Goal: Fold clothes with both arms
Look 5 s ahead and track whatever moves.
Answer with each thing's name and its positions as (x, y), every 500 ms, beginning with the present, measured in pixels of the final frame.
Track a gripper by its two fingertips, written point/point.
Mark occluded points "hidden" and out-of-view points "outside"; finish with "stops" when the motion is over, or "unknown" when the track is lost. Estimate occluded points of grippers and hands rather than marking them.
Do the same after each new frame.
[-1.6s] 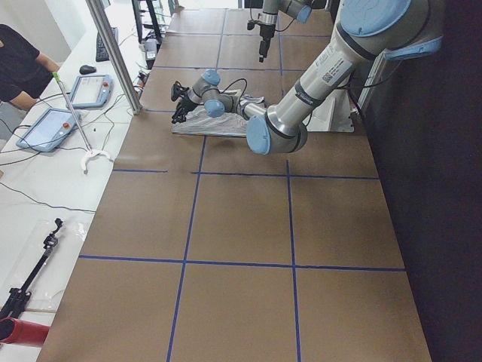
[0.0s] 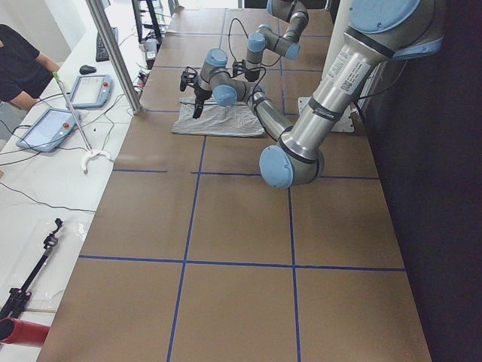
robot's right gripper: (250, 101)/(250, 90) (256, 105)/(255, 93) (258, 105)/(257, 92) (259, 104)/(257, 91) (260, 102)/(258, 89) (258, 92)/(256, 79) (252, 92)/(250, 80) (249, 102)/(246, 90) (251, 102)/(248, 89) (252, 101)/(248, 88) (250, 92)/(246, 79)

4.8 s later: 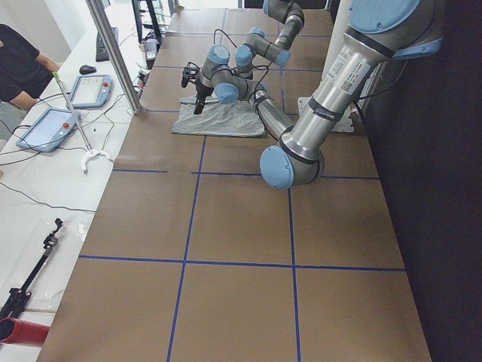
robot's right gripper: (250, 96)/(246, 83) (247, 85)/(244, 72) (233, 92)/(230, 79) (231, 100)/(227, 87) (232, 101)/(229, 88) (225, 91)/(222, 78) (218, 82)/(215, 70) (206, 91)/(203, 79) (205, 100)/(202, 88) (206, 102)/(203, 90) (201, 98)/(198, 85)

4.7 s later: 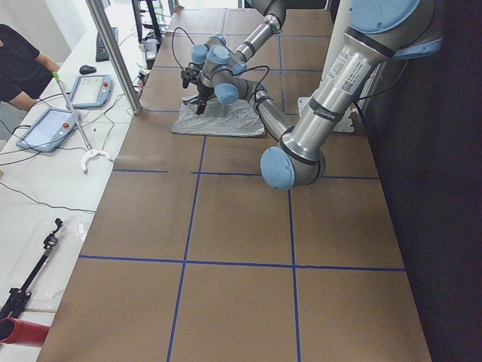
robot's left gripper: (198, 114)/(200, 99) (199, 113)/(202, 97) (200, 111)/(202, 95) (214, 123)/(212, 107) (246, 133)/(239, 120) (263, 136)/(255, 125) (264, 138)/(256, 127) (263, 137)/(257, 129) (260, 133)/(260, 133) stops
robot's right gripper: (205, 102)/(202, 90) (197, 92)/(194, 79) (188, 82)/(186, 71) (197, 79)/(197, 70) (210, 72)/(210, 64) (211, 72)/(213, 64) (212, 73)/(213, 65) (212, 73)/(213, 65) (212, 73)/(213, 65) (217, 76)/(219, 68) (238, 87)/(245, 80)

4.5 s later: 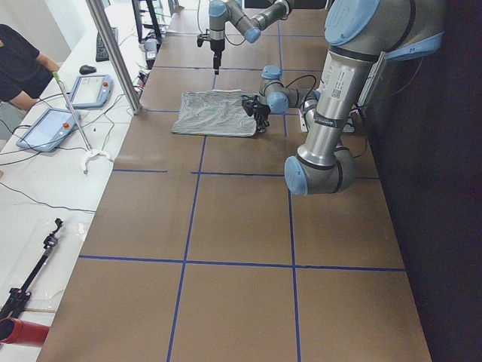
robot's right gripper: (218, 76)/(220, 68) (239, 88)/(246, 81) (251, 98)/(262, 92) (252, 105)/(264, 99) (253, 106)/(266, 100) (254, 107)/(266, 101) (254, 107)/(266, 101) (255, 108)/(265, 103) (256, 108)/(265, 103) (257, 107)/(263, 104) (260, 105)/(261, 105)

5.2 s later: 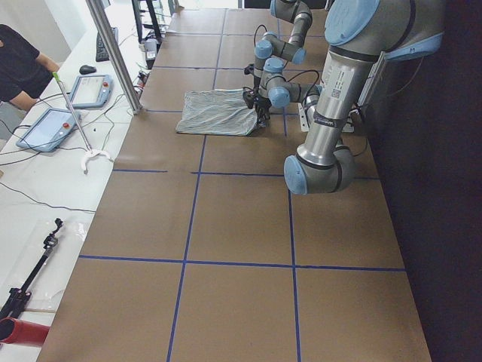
striped shirt: (221, 112) (230, 112) (236, 112) (234, 113) (229, 113) (225, 114) stops
robot's left gripper: (258, 123)/(258, 123) (266, 121)/(266, 120) (284, 114)/(284, 114) (272, 111)/(272, 111) (254, 116)/(254, 116) (227, 117)/(227, 116) (197, 134)/(194, 123) (199, 131)/(195, 116) (201, 134)/(198, 122) (215, 126)/(212, 113) (225, 121)/(222, 108)
robot's right gripper: (259, 105)/(260, 104) (263, 99)/(264, 98) (272, 98)/(273, 97) (263, 95)/(264, 95) (253, 94)/(254, 94) (219, 96)/(221, 96) (187, 94)/(196, 91) (178, 84)/(189, 80) (173, 69)/(184, 65) (173, 67)/(183, 63) (172, 65)/(182, 60)

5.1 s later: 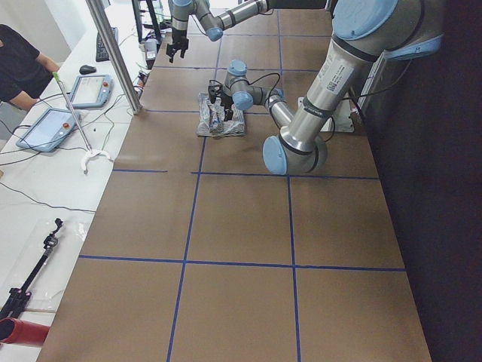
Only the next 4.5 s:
robot's left gripper: (225, 121)/(222, 108) (218, 125)/(215, 110) (195, 124)/(193, 110) (171, 128)/(171, 113) (142, 148)/(148, 131) (118, 182)/(136, 165) (132, 213)/(154, 195) (169, 253)/(186, 230) (182, 261)/(197, 237) (187, 259)/(201, 234)
robot's right gripper: (172, 64)/(182, 60) (172, 64)/(182, 59) (173, 63)/(182, 58) (174, 56)/(183, 52) (184, 34)/(189, 29) (207, 8)/(207, 1) outside outside stops

